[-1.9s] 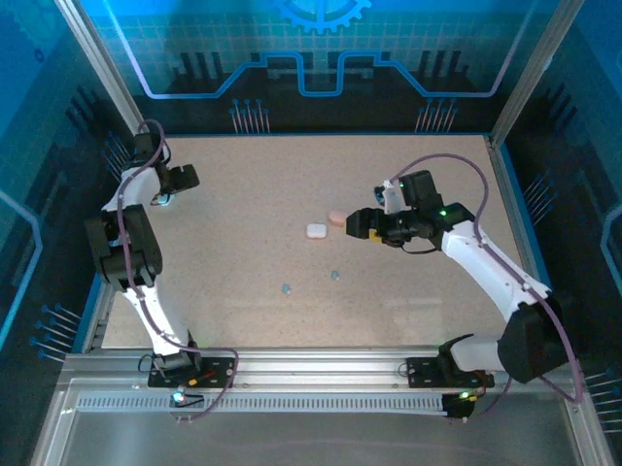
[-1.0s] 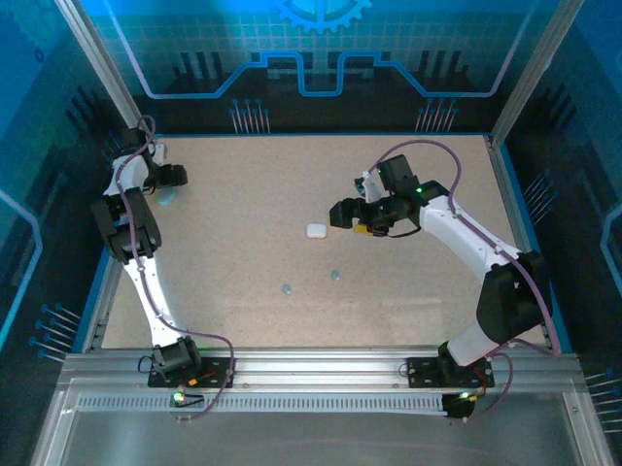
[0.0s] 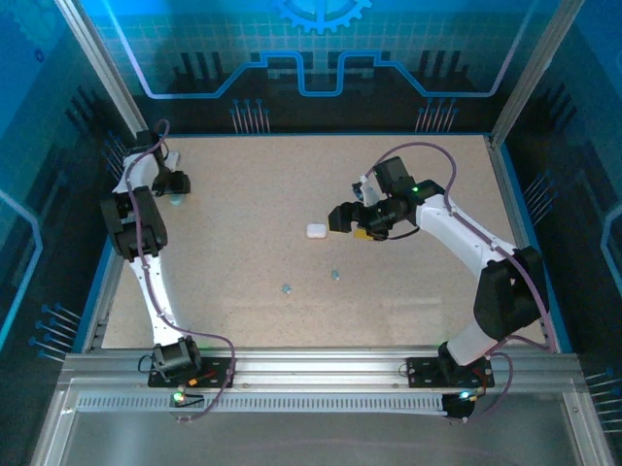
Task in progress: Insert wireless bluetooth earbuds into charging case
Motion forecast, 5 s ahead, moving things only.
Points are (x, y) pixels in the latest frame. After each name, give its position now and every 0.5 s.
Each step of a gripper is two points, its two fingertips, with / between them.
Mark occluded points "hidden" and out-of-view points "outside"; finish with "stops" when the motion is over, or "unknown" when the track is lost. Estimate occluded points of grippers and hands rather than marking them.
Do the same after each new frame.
light blue charging case: (177, 196) (184, 191) (212, 174) (276, 189) (305, 202) (314, 198) (320, 193) (334, 184) (335, 197) (333, 211) (331, 216)
robot's left gripper: (172, 191)/(185, 191) (176, 193)/(188, 193) (205, 156)/(217, 155) (270, 187)/(281, 181) (305, 199)/(313, 190) (309, 193)/(316, 184) (309, 193)/(316, 184) (301, 184)/(324, 189) (306, 195)/(319, 226) (327, 198)/(332, 227) (333, 207)/(336, 224)
robot's right gripper: (330, 226)/(354, 234) (330, 226)/(355, 234) (353, 220)/(381, 225) (364, 220)/(381, 225) (322, 222)/(336, 215) (311, 203)/(323, 197) (313, 199)/(319, 196) (333, 188)/(336, 187) (339, 202)/(340, 204) (338, 213)/(339, 216) (337, 215)/(338, 219)

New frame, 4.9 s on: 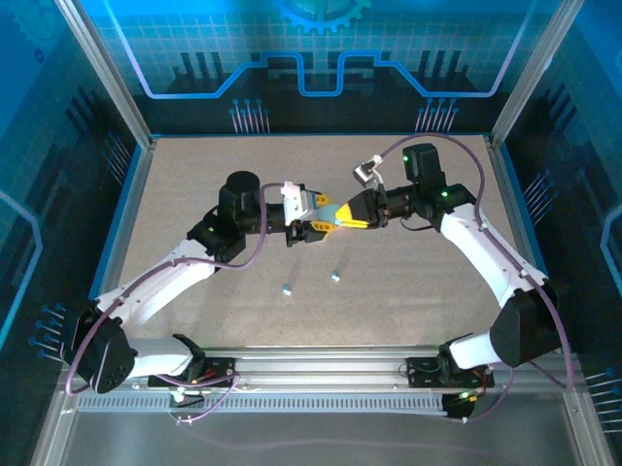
robot's left gripper: (334, 207)/(336, 223) (333, 213)/(336, 229) (335, 216)/(338, 231) (333, 209)/(340, 233) (333, 215)/(339, 240) (334, 210)/(339, 231) (335, 203)/(341, 224) (335, 206)/(340, 222) (337, 210)/(340, 222) (339, 215)/(342, 226) (340, 217)/(343, 228)
robot's right gripper: (337, 216)/(337, 219) (342, 210)/(352, 212) (336, 215)/(340, 220) (335, 219)/(338, 223) (337, 214)/(338, 218) (338, 210)/(339, 214) (338, 209)/(339, 214) (338, 209)/(339, 214) (343, 202)/(351, 208) (346, 229)/(360, 214) (349, 223)/(360, 212)

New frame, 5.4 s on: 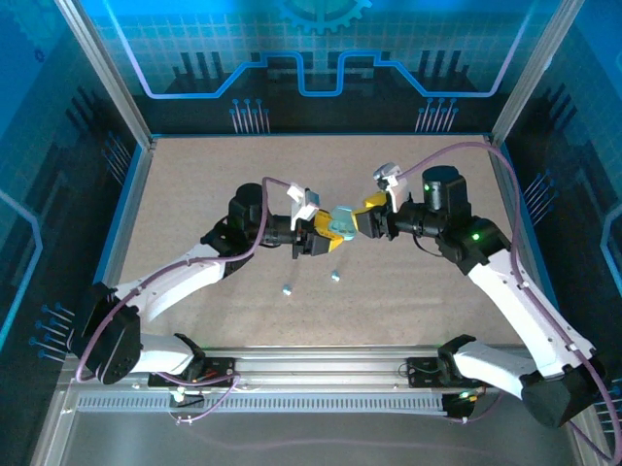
light blue charging case: (342, 222) (342, 225) (342, 225) (342, 224) (343, 223) (340, 218) (319, 205) (307, 199) stops
robot's left gripper: (341, 225)/(343, 236) (342, 228)/(343, 240) (343, 226)/(343, 245) (346, 223)/(346, 244) (347, 226)/(348, 241) (343, 222)/(346, 235) (315, 207)/(321, 218) (306, 203)/(314, 214) stops
robot's right gripper: (354, 210)/(365, 201) (346, 217)/(353, 208) (346, 217)/(347, 215) (347, 215)/(348, 212) (347, 213)/(349, 210) (362, 199)/(375, 190) (368, 231)/(378, 234) (334, 265)/(345, 266) (330, 271)/(341, 270) stops

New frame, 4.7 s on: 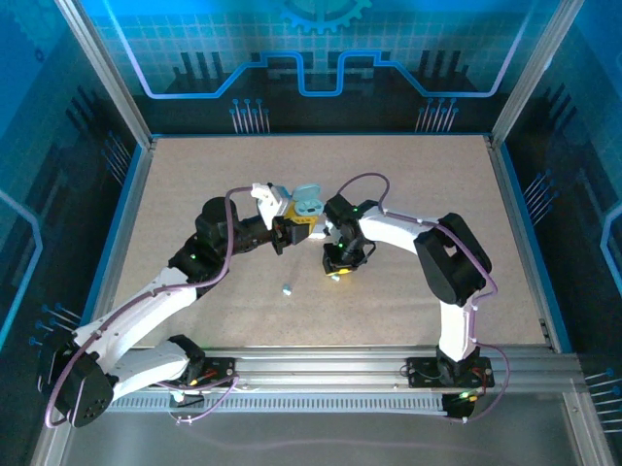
light blue charging case: (308, 201) (308, 201) (308, 201) (306, 200) (306, 199) (319, 207) (326, 209) (332, 212) (337, 213) stops
light blue earbud: (335, 276) (335, 276) (336, 272) (338, 256) (345, 221) (347, 210) (345, 211) (343, 212) (342, 213) (346, 213) (348, 216)
robot's left gripper: (308, 204)/(315, 216) (308, 205)/(316, 216) (308, 205)/(316, 216) (307, 203)/(315, 214) (305, 201)/(313, 211) (321, 212)/(327, 223) (329, 215)/(335, 228) (338, 218)/(344, 230) (339, 214)/(345, 226) stops
robot's right gripper: (330, 271)/(338, 271) (329, 272)/(336, 271) (330, 272)/(336, 271) (336, 246)/(340, 247) (345, 211)/(346, 214) (346, 199)/(346, 202) (343, 201)/(343, 203) (340, 202)/(340, 204) (341, 203)/(341, 206) (346, 201)/(348, 202) (348, 206)/(350, 208)

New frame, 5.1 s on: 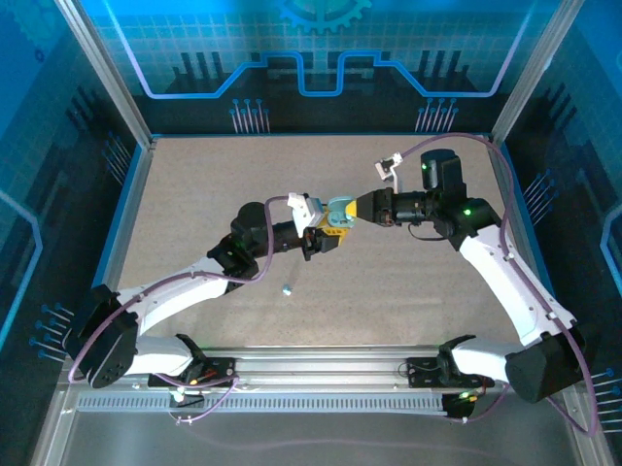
light blue charging case: (341, 213) (341, 213) (341, 213) (341, 213) (341, 213) (341, 213) (341, 213) (332, 207) (308, 192) (288, 188) (269, 185)
light blue earbud: (348, 217) (348, 217) (348, 217) (348, 217) (348, 217) (348, 217) (348, 217) (339, 211) (316, 196) (296, 191) (278, 188)
robot's left gripper: (342, 214)/(348, 227) (343, 215)/(348, 227) (343, 214)/(348, 226) (343, 214)/(348, 226) (343, 215)/(349, 227) (342, 214)/(348, 226) (343, 214)/(348, 227) (343, 214)/(348, 227) (320, 200)/(329, 211) (272, 185)/(284, 194) (261, 187)/(273, 196)
robot's right gripper: (348, 207)/(351, 209) (348, 207)/(353, 209) (349, 204)/(357, 208) (354, 204)/(361, 207) (354, 205)/(357, 206) (350, 204)/(354, 206) (349, 205)/(357, 207) (355, 206)/(359, 206) (362, 215)/(368, 216) (309, 271)/(320, 272) (279, 282)/(293, 281)

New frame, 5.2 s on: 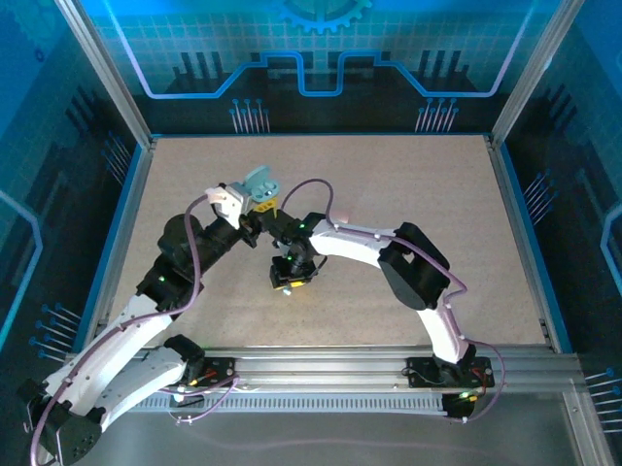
light blue charging case: (261, 184) (259, 184) (259, 184) (261, 185) (264, 186) (268, 186) (274, 188) (303, 199) (334, 214) (337, 215) (341, 216)
light blue earbud: (270, 187) (268, 187) (267, 187) (270, 188) (273, 189) (276, 189) (283, 191) (311, 203) (339, 217) hidden hidden
light blue earbud: (287, 289) (287, 289) (290, 291) (319, 301) (334, 302) (335, 302) (337, 288) (340, 246) (340, 214) (338, 216) (335, 218)
robot's left gripper: (260, 188)/(272, 197) (257, 188)/(270, 197) (257, 188)/(270, 197) (259, 188)/(272, 197) (262, 189)/(274, 197) (266, 190)/(278, 199) (267, 190)/(279, 199) (304, 201)/(313, 212) (341, 219)/(347, 231) (346, 214)/(353, 227) (346, 215)/(353, 228)
robot's right gripper: (278, 284)/(292, 283) (280, 288)/(290, 286) (283, 287)/(290, 286) (319, 299)/(325, 297) (329, 300)/(337, 297) (328, 299)/(337, 296) (331, 297)/(336, 296) (349, 231)/(354, 231) (339, 209)/(343, 209) (338, 212)/(342, 213) (335, 212)/(341, 213)

